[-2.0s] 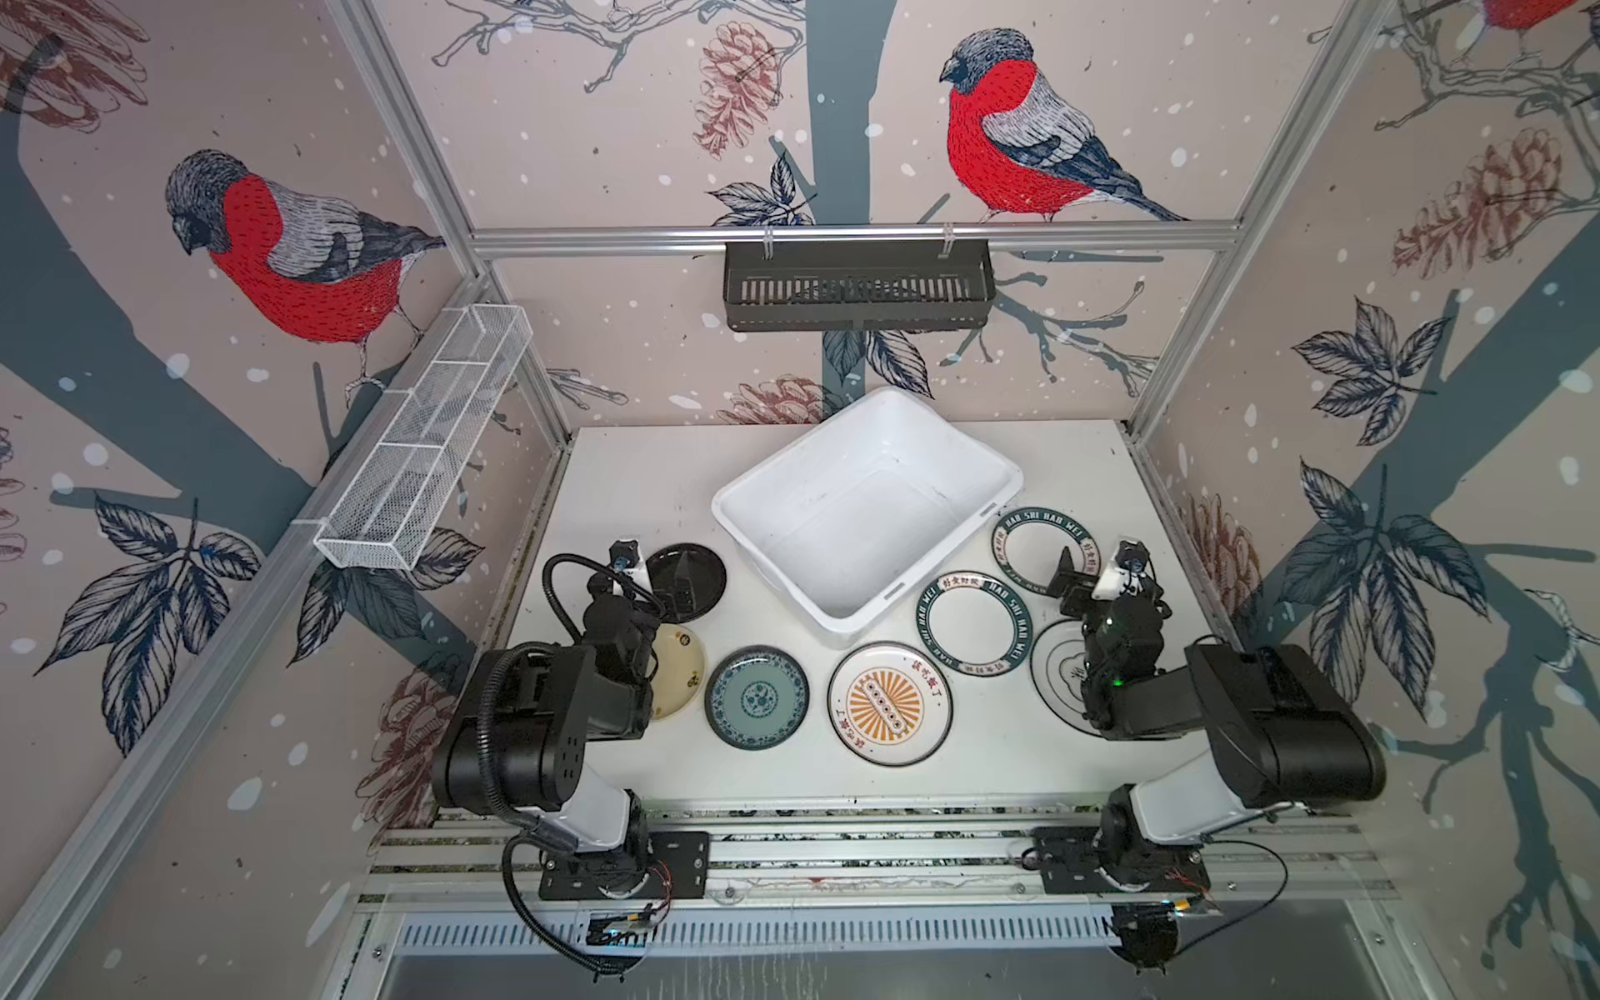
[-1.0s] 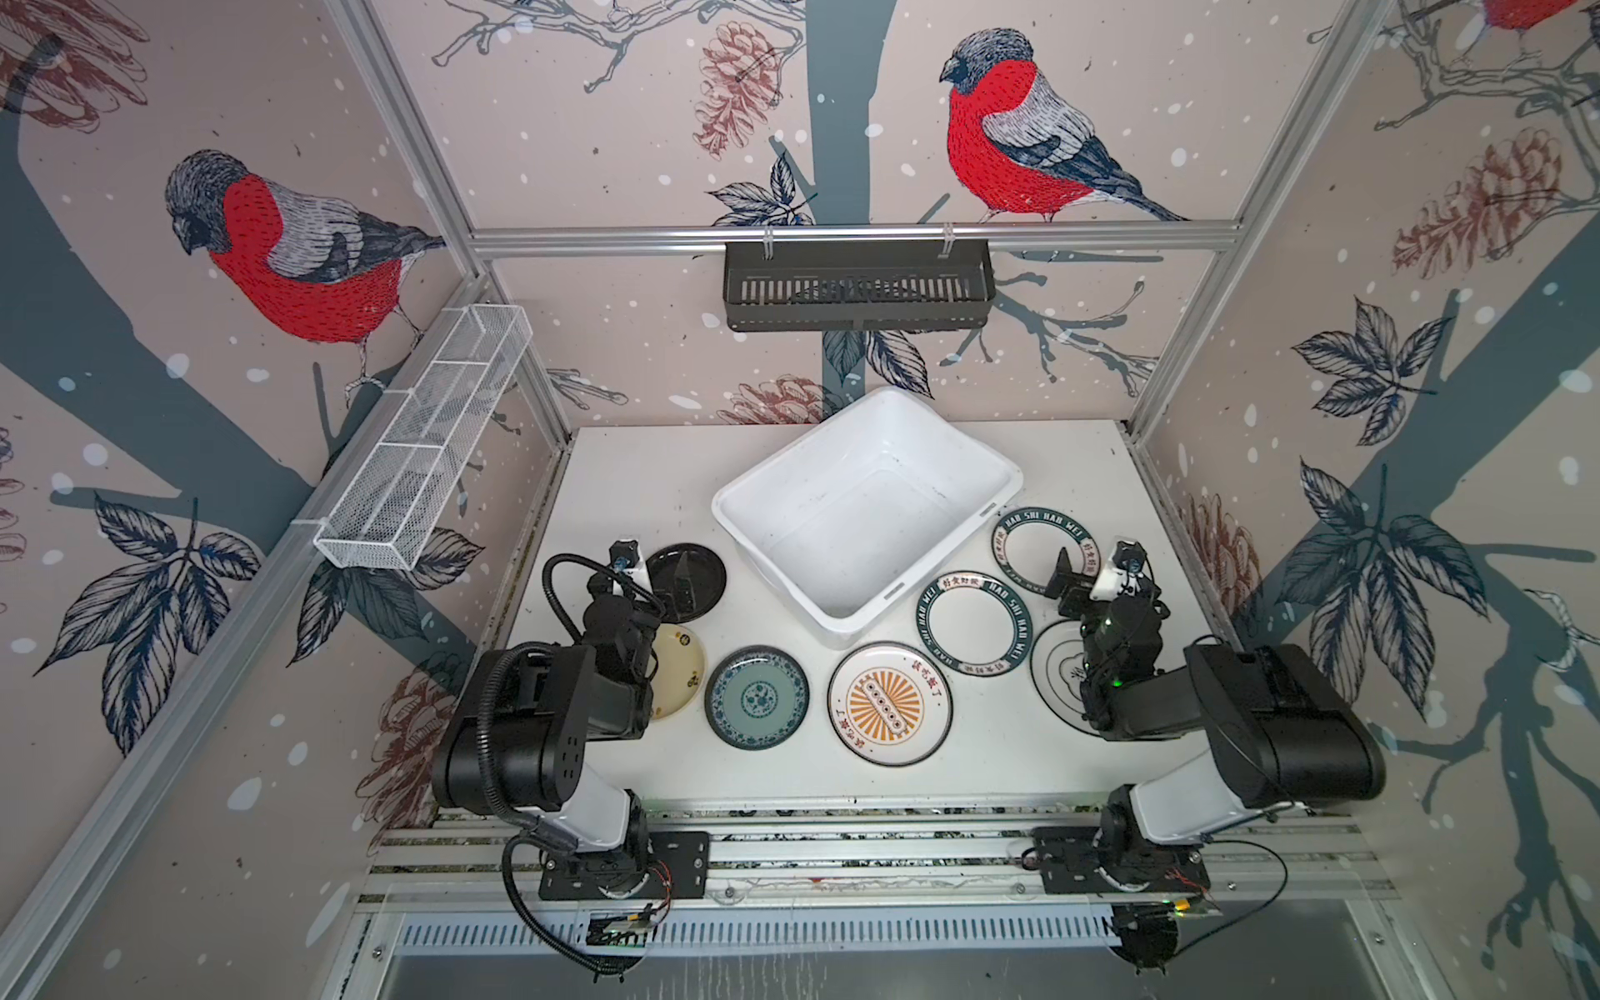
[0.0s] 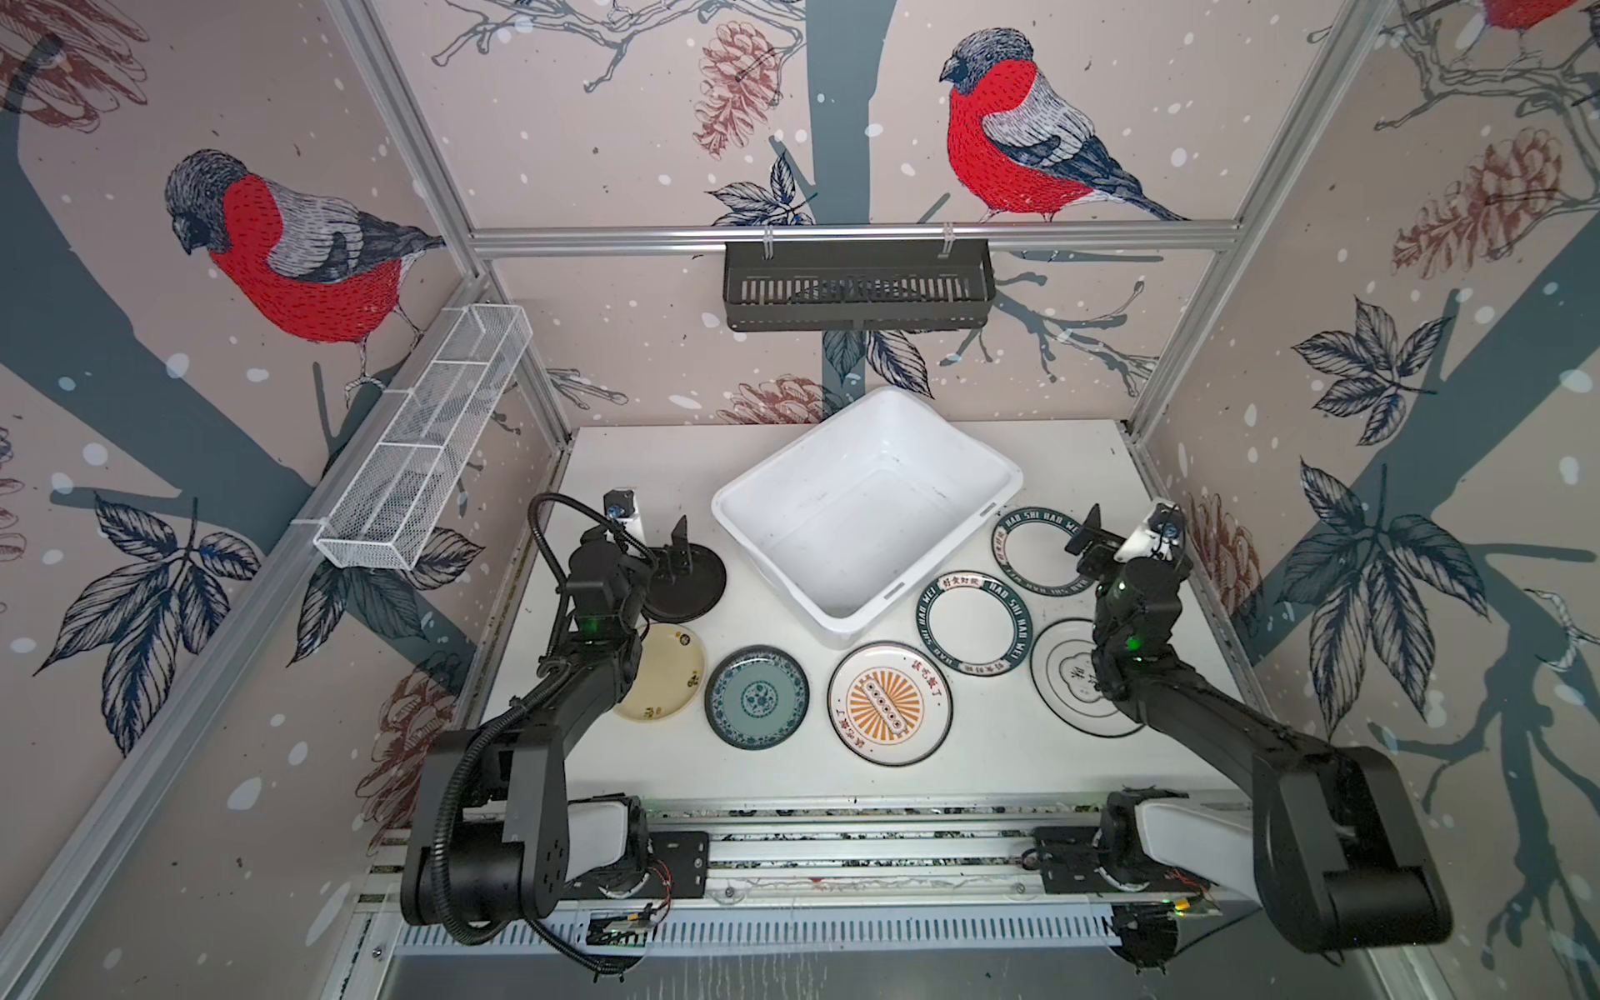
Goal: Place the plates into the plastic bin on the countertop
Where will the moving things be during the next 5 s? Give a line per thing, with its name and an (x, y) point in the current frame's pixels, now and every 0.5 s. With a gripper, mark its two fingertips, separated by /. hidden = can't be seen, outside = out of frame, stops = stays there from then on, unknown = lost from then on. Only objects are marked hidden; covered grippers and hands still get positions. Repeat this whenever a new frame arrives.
small green-rimmed plate: (1045, 550) (1045, 550) (1045, 550) (1045, 550) (1045, 550) (1045, 550) (1045, 548) (1062, 542) (1083, 520) (1104, 492) (1072, 469)
robot's left gripper: (620, 518)/(683, 519) (628, 479)/(690, 489) (652, 443)/(708, 460) (683, 452)/(732, 469) (690, 456)/(737, 472) (691, 456)/(738, 473) (694, 455)/(741, 472) (697, 451)/(744, 468) (700, 445)/(746, 461) stops
robot's right gripper: (1097, 510)/(1162, 535) (1084, 512)/(1132, 546) (1081, 534)/(1120, 565) (1084, 553)/(1111, 580) (1083, 569)/(1098, 588) (1084, 562)/(1091, 574) (1088, 568)/(1090, 571) (1102, 566)/(1103, 567) (1140, 544)/(1141, 546) (1167, 520)/(1168, 522) (1137, 464)/(1138, 465)

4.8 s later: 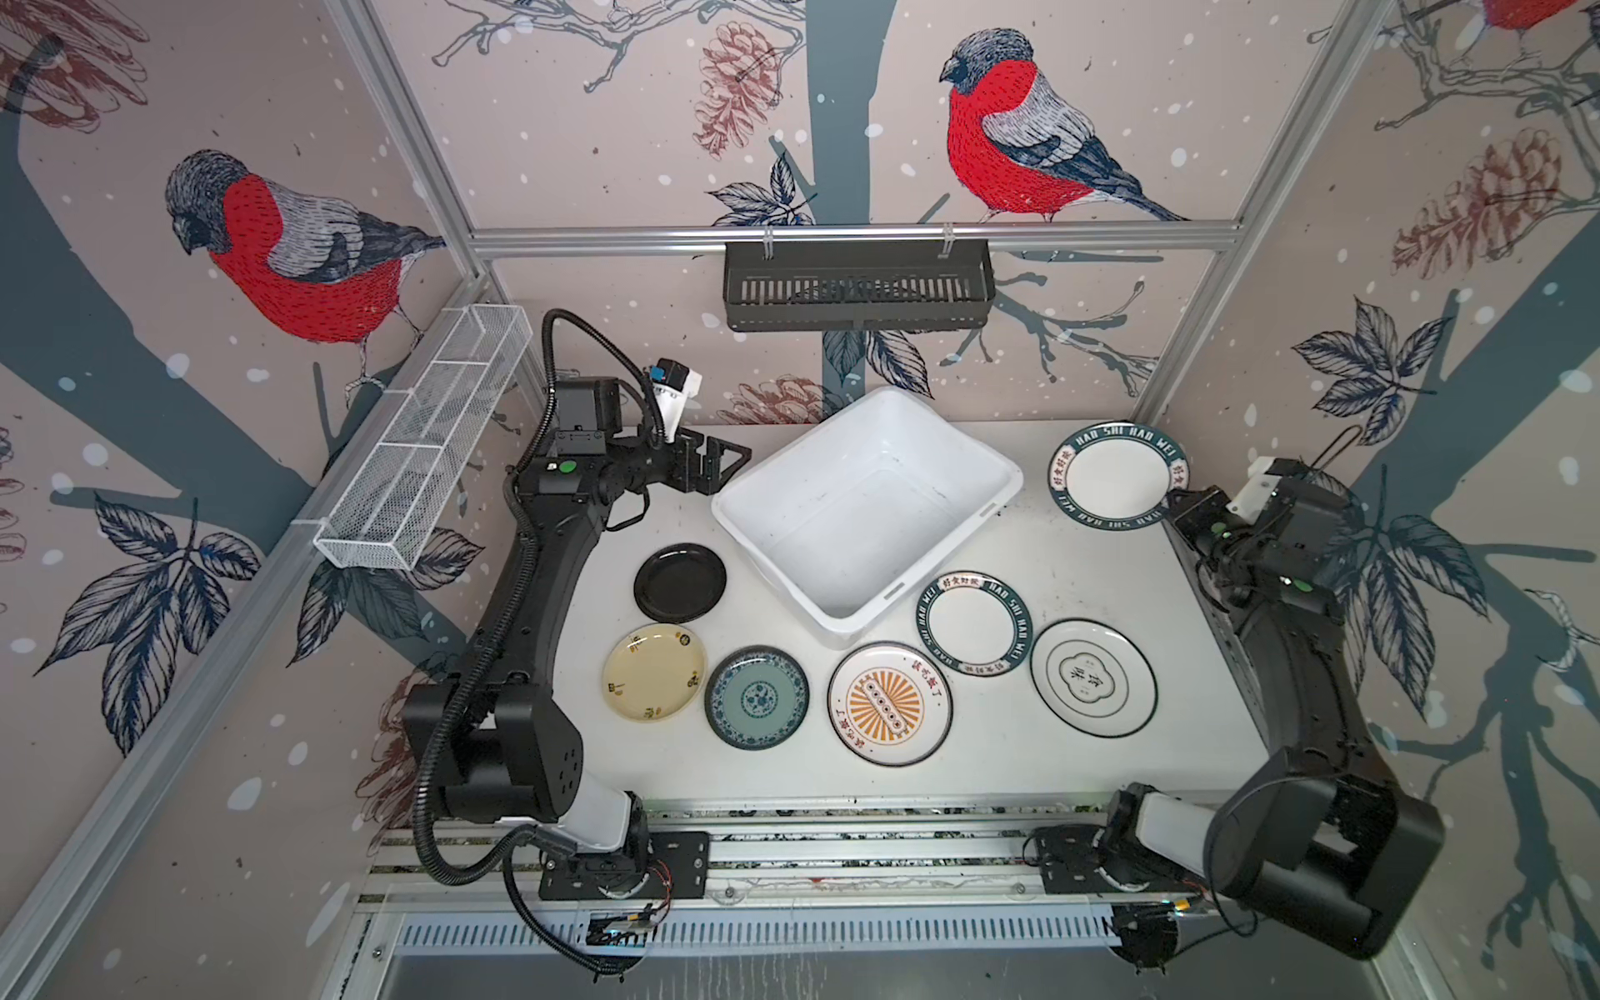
small green-rimmed plate: (1117, 475) (1005, 460) (909, 450) (890, 455) (880, 469) (875, 479) stops
robot's right gripper: (1172, 494)/(1172, 495) (1047, 438)/(1048, 439) (954, 445)/(956, 446) (933, 448)/(934, 448) (918, 455)/(919, 456) (912, 467)/(914, 467) stops

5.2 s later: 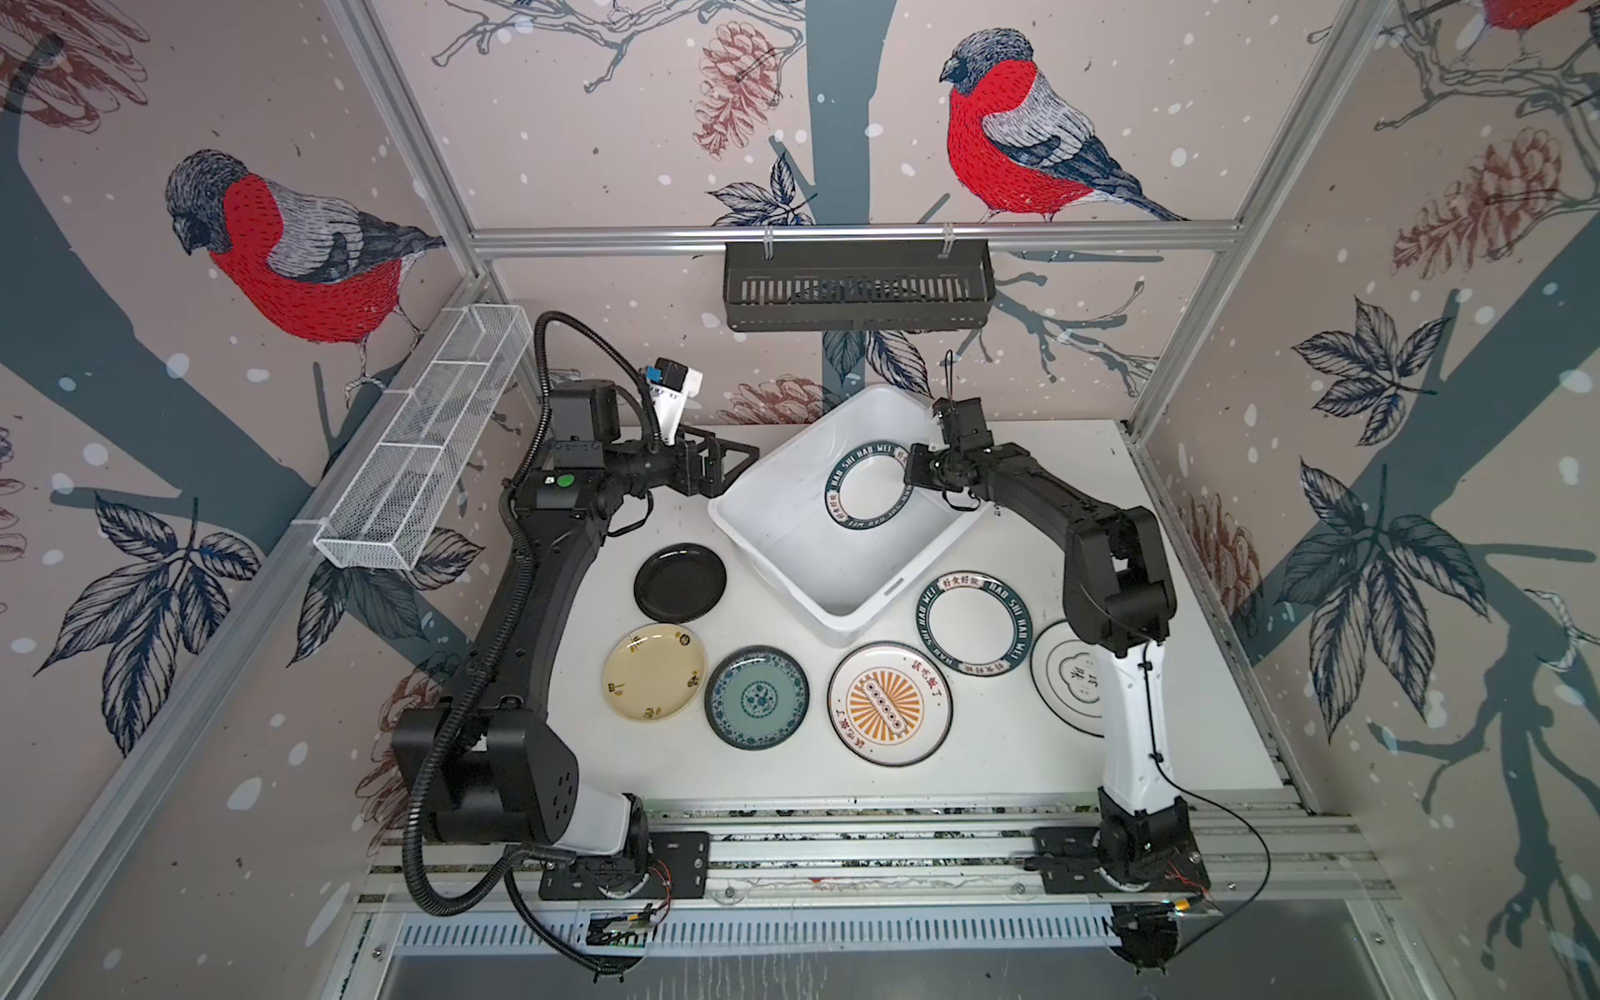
robot's left gripper: (715, 437)/(756, 452) (718, 439)/(758, 455) (718, 439)/(758, 455) (718, 439)/(758, 455) (718, 435)/(758, 451) (716, 427)/(757, 446) (729, 433)/(769, 454) (747, 436)/(784, 461) stops
robot's right gripper: (907, 471)/(909, 471) (911, 481)/(916, 482) (914, 491)/(923, 492) (914, 490)/(926, 492) (927, 462)/(944, 465) (1005, 489)/(1028, 497) (1142, 604)/(1167, 636) (1144, 673)/(1166, 712) (1128, 688)/(1146, 729) (1115, 708)/(1130, 749) (1115, 695)/(1126, 732)

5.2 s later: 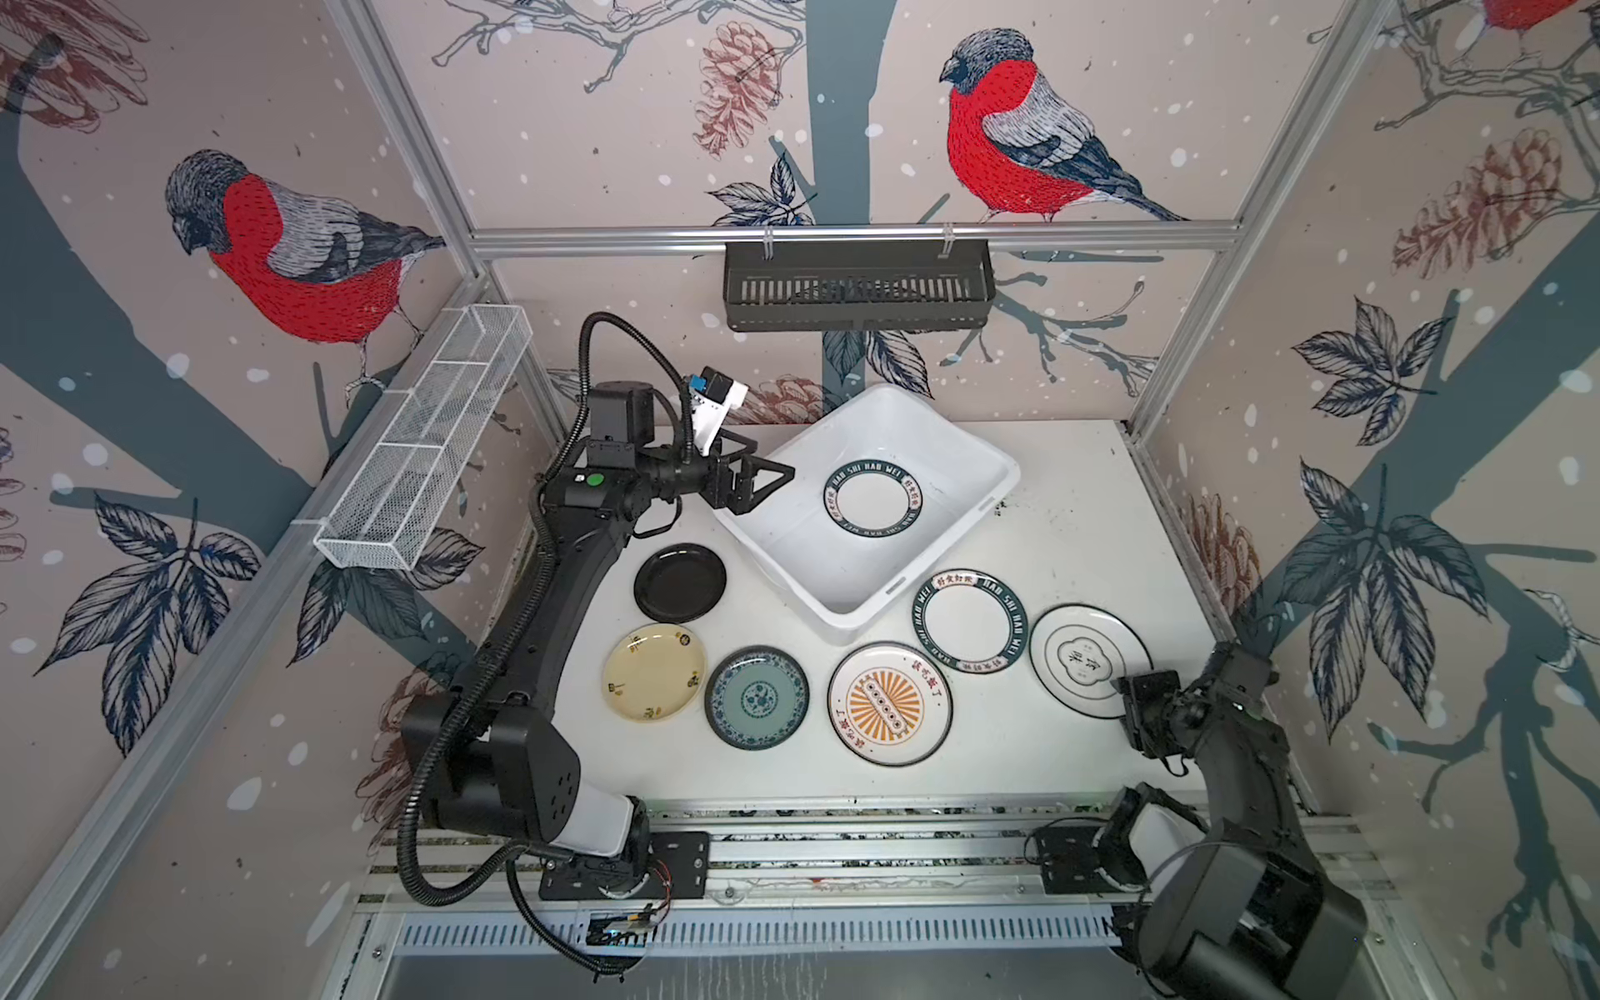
white plate with thin dark rings: (1090, 660) (1090, 644) (1090, 634) (1089, 631) (1088, 628) (1104, 612) (1084, 549) (1055, 477) (981, 442) (903, 429) (881, 450)
robot's right gripper: (1115, 687)/(1122, 719) (1115, 674)/(1118, 700) (1108, 672)/(1110, 688) (1107, 679)/(1107, 685) (1108, 674)/(1109, 677) (1124, 658)/(1124, 661) (1136, 607)/(1137, 609) (1094, 517)/(1095, 519) (1018, 444)/(1019, 446) (940, 445)/(942, 446) (916, 462)/(918, 464)

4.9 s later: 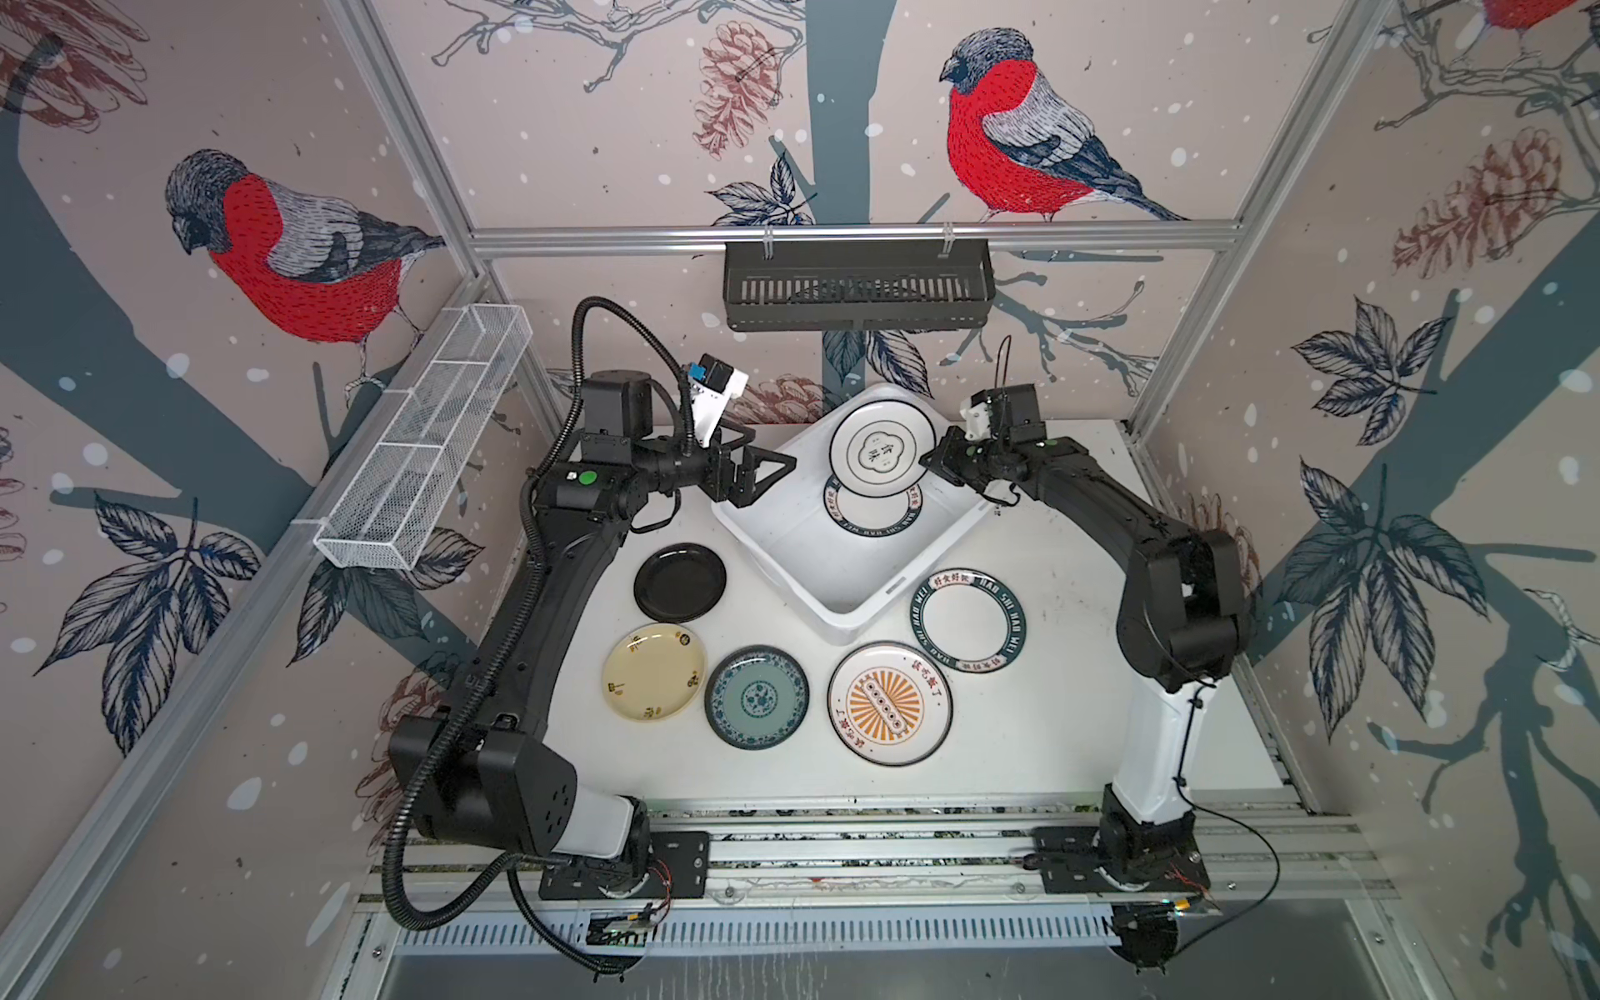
white plate with thin dark rings: (883, 447) (875, 457) (876, 466) (877, 474) (877, 478) stops
robot's right gripper: (921, 460)/(922, 461) (913, 466)/(915, 467) (912, 474)/(914, 475) (914, 479)/(915, 480) (913, 481)/(915, 482) (912, 481)/(916, 484) (910, 483)/(916, 486) (909, 487)/(917, 491) stops

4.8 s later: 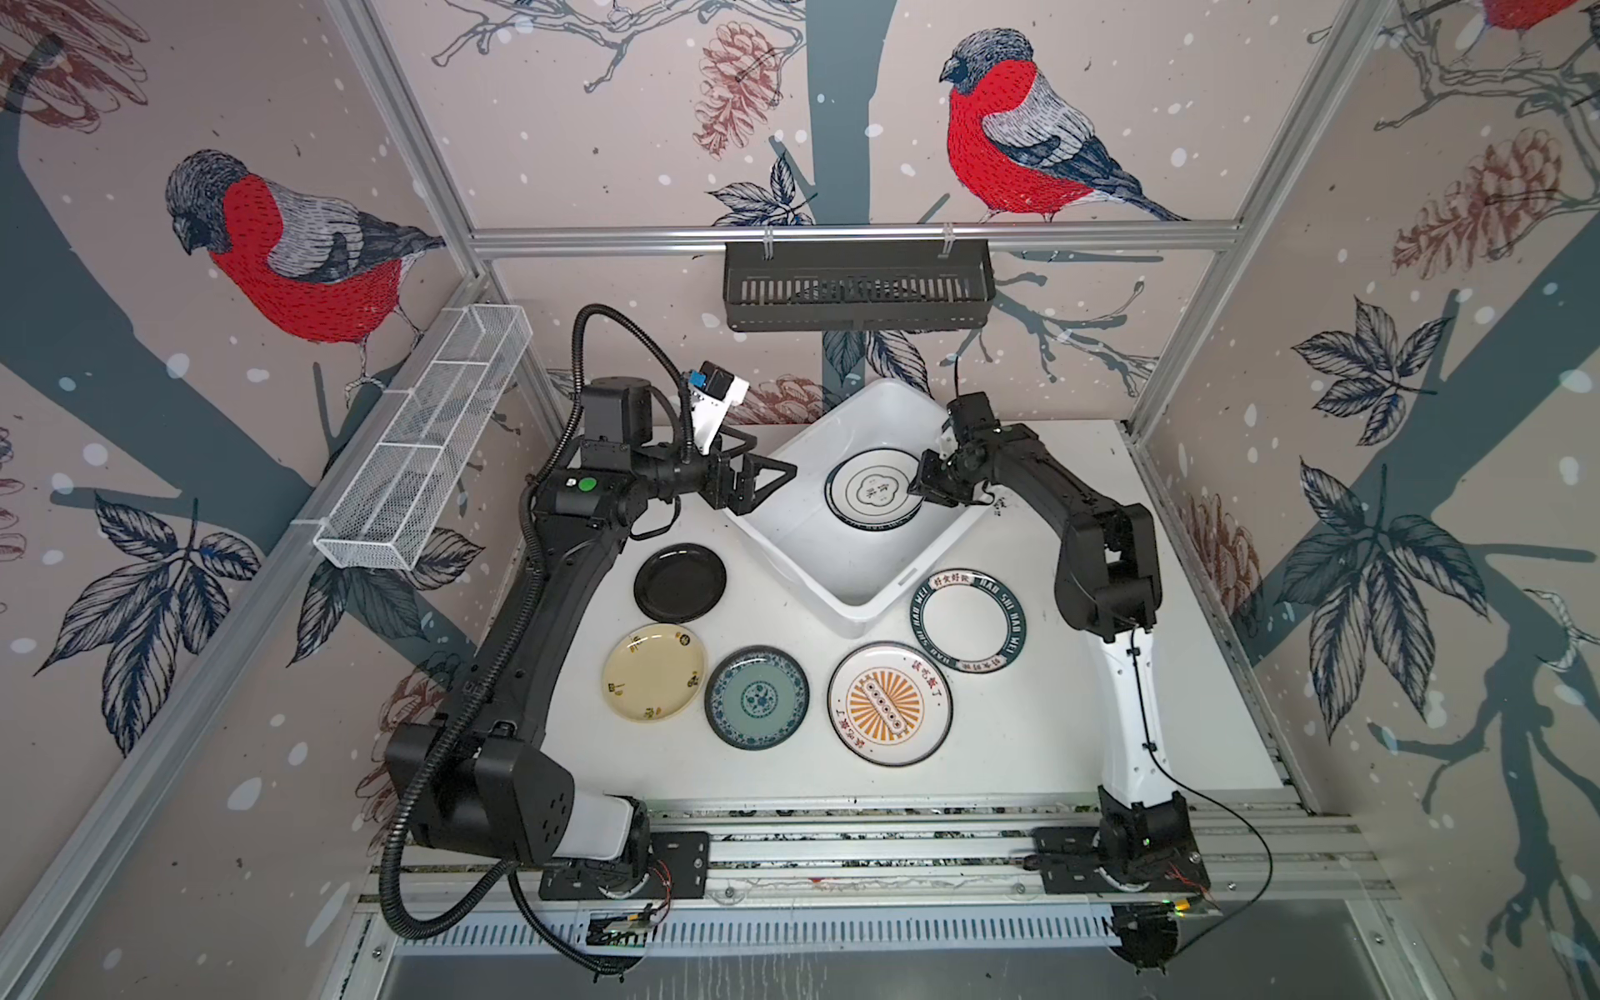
robot's right gripper: (907, 491)/(920, 496) (904, 492)/(920, 499) (902, 493)/(920, 500) (905, 488)/(926, 494) (914, 459)/(936, 464) (964, 458)/(987, 463) (1046, 576)/(1064, 590) (1032, 623)/(1044, 638) (1020, 632)/(1031, 646) (1011, 624)/(1018, 634) (1014, 628)/(1016, 630)

